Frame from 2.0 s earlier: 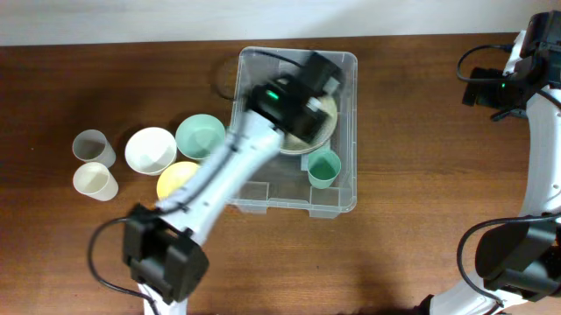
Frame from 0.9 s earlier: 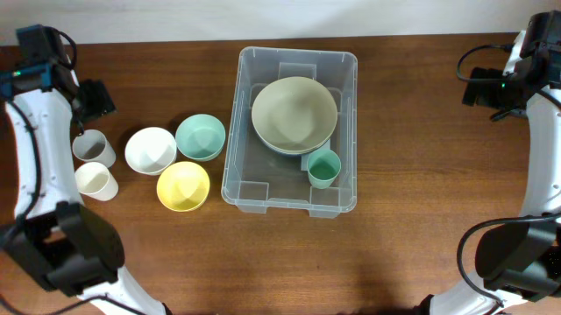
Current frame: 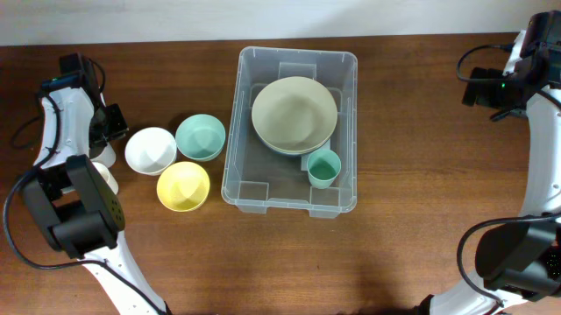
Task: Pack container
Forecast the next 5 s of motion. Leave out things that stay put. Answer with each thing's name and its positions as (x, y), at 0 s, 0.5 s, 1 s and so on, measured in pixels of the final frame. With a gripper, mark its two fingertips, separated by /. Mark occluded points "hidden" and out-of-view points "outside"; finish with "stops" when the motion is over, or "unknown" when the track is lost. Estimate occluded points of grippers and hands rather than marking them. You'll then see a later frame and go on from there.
grey translucent cup: (94, 149) (93, 140) (124, 111) (213, 94) hidden (323, 159) (323, 164) stops
robot's left gripper: (105, 142)/(117, 138) (111, 139)/(111, 139) (125, 87)/(126, 87) (268, 107)/(268, 107) (329, 137)/(329, 137) (339, 156)/(339, 156) (329, 153)/(347, 165) (271, 113)/(296, 122) (112, 113)/(139, 105) (81, 127)/(102, 117) (73, 115)/(98, 102)

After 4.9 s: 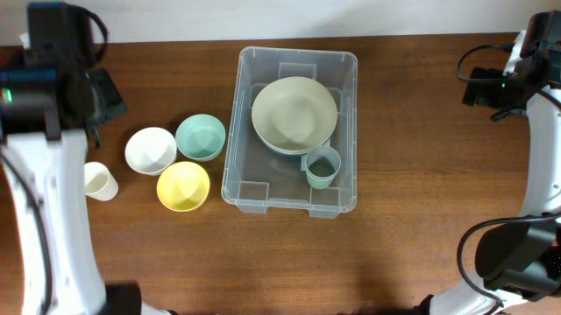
cream cup: (96, 181) (96, 181) (96, 181) (93, 185) (93, 158) (155, 128) hidden hidden hidden (323, 162) (323, 162)
robot's left gripper: (75, 115)/(102, 103) (75, 165)/(94, 150) (79, 170)/(96, 155) (104, 176)/(106, 174) (100, 151)/(100, 151) (218, 112)/(218, 112) (312, 143)/(312, 143) (337, 160)/(338, 160) (333, 154)/(339, 158) (236, 102)/(252, 105) (116, 118)/(153, 104)

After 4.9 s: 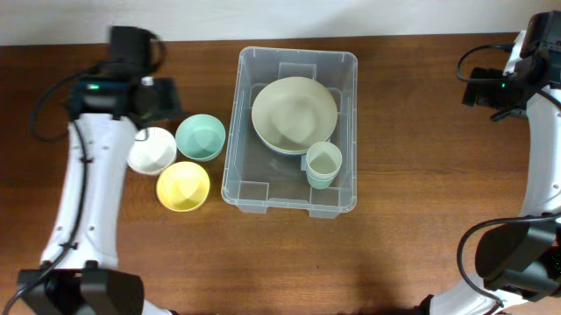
small white bowl: (151, 151) (151, 151) (150, 150) (145, 147) (180, 146) (240, 147) (267, 157) (272, 173) (267, 175) stops
robot's left gripper: (126, 112)/(165, 101) (120, 150)/(149, 131) (129, 162)/(154, 141) (144, 157)/(144, 157) (114, 135)/(114, 135) (219, 129)/(219, 129) (256, 162)/(256, 162) (252, 165)/(258, 166) (214, 125)/(232, 124) (161, 110)/(198, 101) (179, 139)/(210, 131)

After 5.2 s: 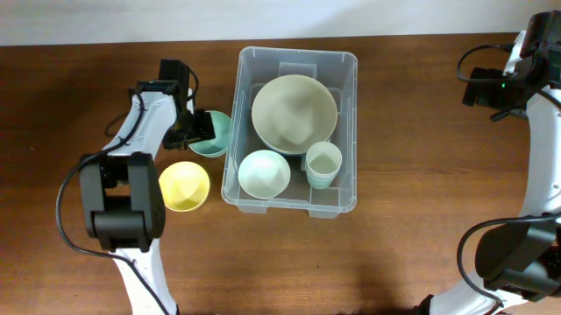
small teal bowl: (209, 134) (212, 133) (181, 94) (248, 132) (269, 165) (268, 174) stops
robot's left gripper: (184, 144)/(210, 137) (195, 141)/(195, 141) (160, 103)/(160, 103) (240, 137)/(240, 137) (241, 156)/(253, 158) (211, 135)/(240, 134) (160, 169)/(188, 161) (159, 194)/(181, 184) (161, 204)/(183, 192) (160, 202)/(176, 191) (168, 193)/(168, 193)

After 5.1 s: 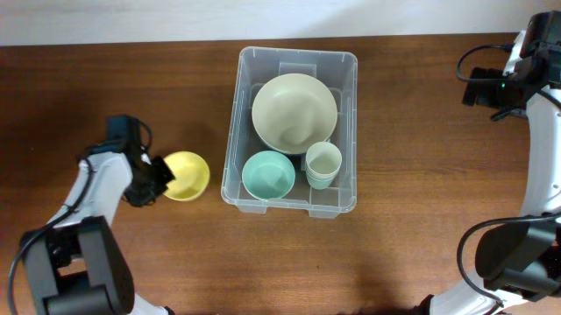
small yellow bowl: (183, 176) (215, 165) (246, 154) (265, 155) (266, 172) stops
robot's left gripper: (161, 188)/(161, 188) (163, 119)/(163, 119) (233, 141)/(233, 141) (241, 156)/(241, 156) (229, 162)/(256, 160) (191, 126)/(223, 120) (103, 117)/(145, 94) stops
robot's right gripper: (472, 94)/(520, 106) (472, 94)/(520, 106) (472, 94)/(520, 106) (472, 94)/(520, 106) (472, 94)/(520, 106) (472, 94)/(520, 106) (472, 94)/(520, 106) (472, 94)/(520, 106) (470, 79)/(524, 89) (535, 189)/outside (480, 189)/(552, 184)

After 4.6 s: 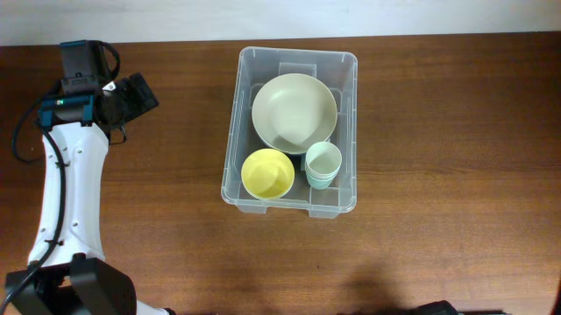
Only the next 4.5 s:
robot's left gripper: (103, 117)/(145, 94) (103, 117)/(145, 94) (103, 117)/(145, 94) (103, 117)/(145, 94) (103, 117)/(145, 94) (103, 117)/(145, 94) (103, 117)/(145, 94) (103, 118)/(146, 95) (14, 175)/(78, 146) (55, 267)/(114, 242)
robot's right gripper: (554, 238)/outside (450, 169)/(518, 165) (413, 178)/(466, 177) (399, 184)/(447, 184) (393, 191)/(440, 190) stops

